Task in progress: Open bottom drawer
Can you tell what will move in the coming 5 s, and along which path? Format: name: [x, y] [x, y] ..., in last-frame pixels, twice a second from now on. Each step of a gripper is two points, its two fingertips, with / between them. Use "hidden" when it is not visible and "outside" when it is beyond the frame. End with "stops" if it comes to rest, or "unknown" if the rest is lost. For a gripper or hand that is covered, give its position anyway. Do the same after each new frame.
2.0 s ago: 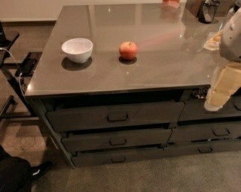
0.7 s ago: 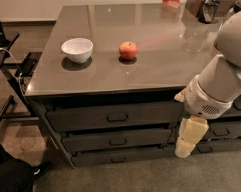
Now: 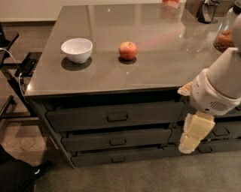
robot gripper: [178, 92]/[185, 151] [179, 88]/[184, 150] [181, 85]/[182, 148] [179, 91]/[178, 156] [172, 116]/[170, 184] [166, 136]/[164, 190] [163, 142]/[161, 190] [163, 138]/[160, 189] [159, 131]/[157, 178] [156, 126]/[154, 172] [154, 128]/[154, 173]

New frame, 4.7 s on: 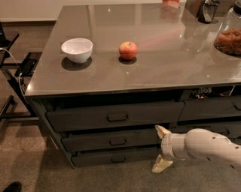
robot gripper: [156, 126]/[154, 172] [153, 129]/[154, 173] [151, 132]/[153, 176] [148, 136]/[151, 179] [145, 142]/[147, 181] [145, 146]/[147, 183] [148, 146]/[148, 181] [151, 145]/[149, 178] [151, 146]/[148, 178] [149, 146]/[146, 177] [148, 146]/[144, 176]

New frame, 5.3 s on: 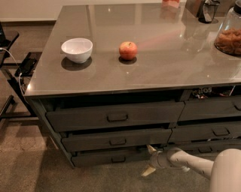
robot gripper: [147, 145]/[142, 176] [143, 146]/[140, 175] [142, 145]/[138, 173] [143, 146]/[139, 171] [143, 146]/[139, 170] [141, 146]/[138, 163] [139, 147]/[137, 159] [139, 149]/[137, 160] [139, 150]/[137, 162] [139, 152]/[138, 164] [139, 153]/[138, 164]

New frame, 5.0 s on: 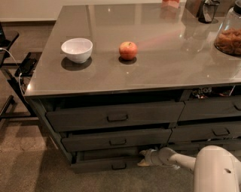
dark gray drawer: [118, 160] [118, 159] [118, 159] [118, 160] [118, 161] [118, 162] [118, 162] [118, 162] [118, 163] [118, 165] [118, 166]
robot gripper: [139, 153]/[138, 164] [141, 151]/[139, 167] [144, 148]/[142, 176] [144, 152]/[142, 173] [144, 155]/[143, 170] [144, 158]/[143, 168] [144, 158]/[143, 169] [144, 158]/[143, 169] [145, 158]/[144, 172] [146, 162]/[145, 174] [147, 165]/[146, 176]

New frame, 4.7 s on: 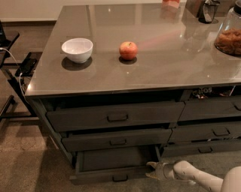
dark gray drawer: [118, 165] [118, 167] [118, 167] [118, 168] [118, 167] [118, 169] [119, 170] [119, 171] stops
robot gripper: [147, 164]/[146, 174] [147, 166]/[147, 177] [147, 168]/[147, 179] [147, 167]/[147, 180] [148, 165]/[149, 183] [149, 169]/[150, 184] [150, 172]/[150, 186] [151, 176]/[151, 187] [152, 178]/[152, 189] stops

